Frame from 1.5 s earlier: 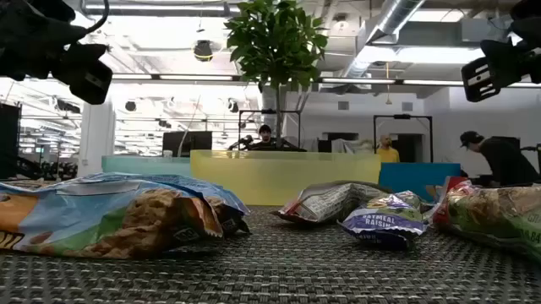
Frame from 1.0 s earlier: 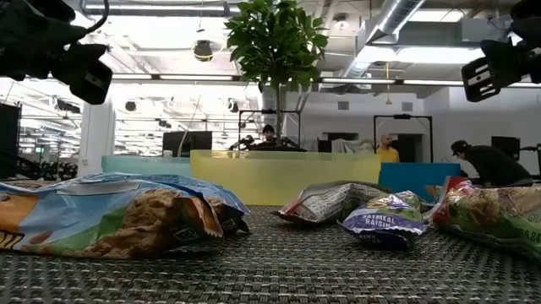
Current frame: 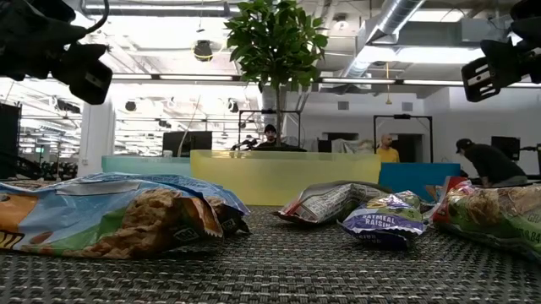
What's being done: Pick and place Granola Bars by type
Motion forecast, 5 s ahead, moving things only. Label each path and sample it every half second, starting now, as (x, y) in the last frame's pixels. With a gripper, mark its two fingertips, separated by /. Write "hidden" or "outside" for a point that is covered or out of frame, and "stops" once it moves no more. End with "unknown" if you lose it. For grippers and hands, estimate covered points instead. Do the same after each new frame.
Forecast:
orange and blue granola bar: (74, 193) (74, 193) (74, 193) (74, 193) (74, 193) (74, 193) (74, 193) (74, 193) (74, 187) (90, 174) (173, 96)
robot's left gripper: (102, 50)/(86, 37) (101, 46)/(88, 31) (140, 65)/(134, 57) (170, 77)/(166, 72) (65, 94)/(61, 86) (77, 117)/(71, 113) (78, 144)/(62, 138) (82, 198)/(66, 201) (88, 206)/(75, 208) (96, 193)/(95, 193) (192, 104)/(192, 103)

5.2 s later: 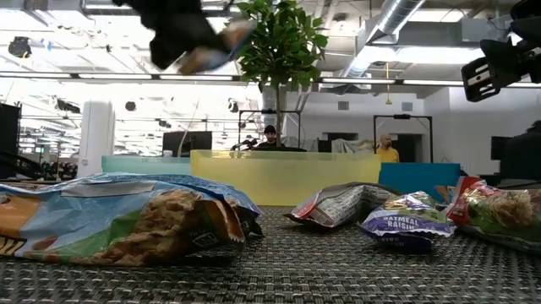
orange and blue granola bar: (216, 48) (237, 50) (259, 52) (275, 62) (264, 96) (245, 130) hidden hidden hidden hidden hidden
robot's left gripper: (229, 54)/(230, 52) (254, 5)/(255, 2) (264, 43)/(265, 41) (289, 72)/(291, 71) (265, 101)/(266, 100) (240, 138)/(242, 137) (237, 141)/(243, 138) (234, 143)/(244, 138) (259, 126)/(267, 120) (317, 46)/(321, 34) (314, 37)/(316, 24)

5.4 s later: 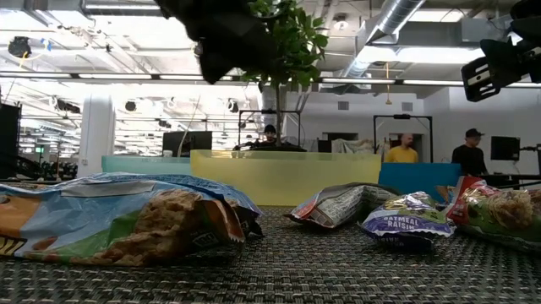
white and yellow Chewy granola bar: hidden hidden hidden hidden hidden hidden hidden (78, 193) (126, 146) (202, 71) (247, 33)
robot's left gripper: (269, 69)/(271, 59) (132, 104)/(126, 97) (118, 118)/(111, 113) (84, 173)/(75, 171) (81, 175)/(71, 170) (89, 192)/(77, 191) (89, 202)/(76, 203) (80, 210)/(78, 210) (110, 176)/(109, 176) (232, 58)/(233, 55) (262, 24)/(263, 22)

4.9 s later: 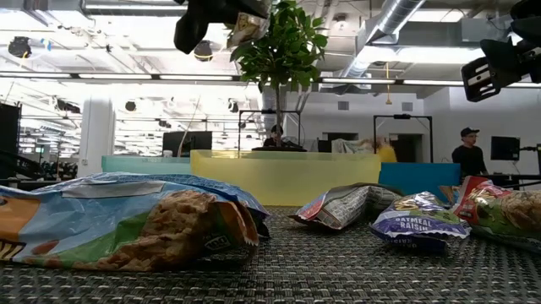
white and yellow Chewy granola bar: (248, 29) (247, 51) (246, 89) (245, 111) hidden hidden hidden hidden hidden hidden hidden
robot's left gripper: (263, 22)/(264, 20) (259, 48)/(260, 47) (248, 79)/(250, 78) (259, 138)/(260, 137) (257, 165)/(260, 164) (257, 165)/(269, 158) (275, 95)/(284, 86) outside outside outside outside

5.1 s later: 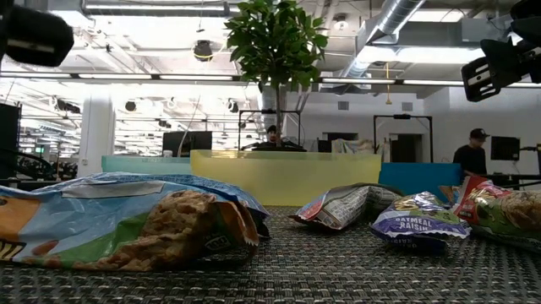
blue granola bar with red ends: hidden hidden hidden hidden hidden (38, 24) hidden hidden hidden (325, 41) (296, 80)
robot's left gripper: outside outside outside outside outside outside outside outside outside (335, 48)/(336, 46) (309, 82)/(310, 81)

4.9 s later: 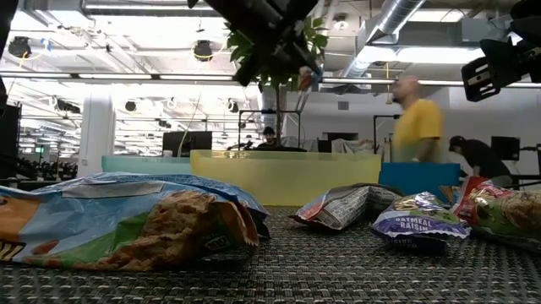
blue granola bar with red ends: (309, 78) (247, 90) (181, 101) (176, 103) (172, 111) (167, 139) hidden hidden hidden hidden hidden
robot's left gripper: (315, 76)/(317, 75) (250, 93)/(251, 93) (187, 104)/(188, 103) (176, 109)/(177, 109) (163, 117)/(163, 117) (160, 142)/(159, 142) (155, 158)/(153, 158) (156, 152)/(150, 154) (175, 99)/(171, 99) (165, 49)/(159, 39) (132, 42)/(119, 28)

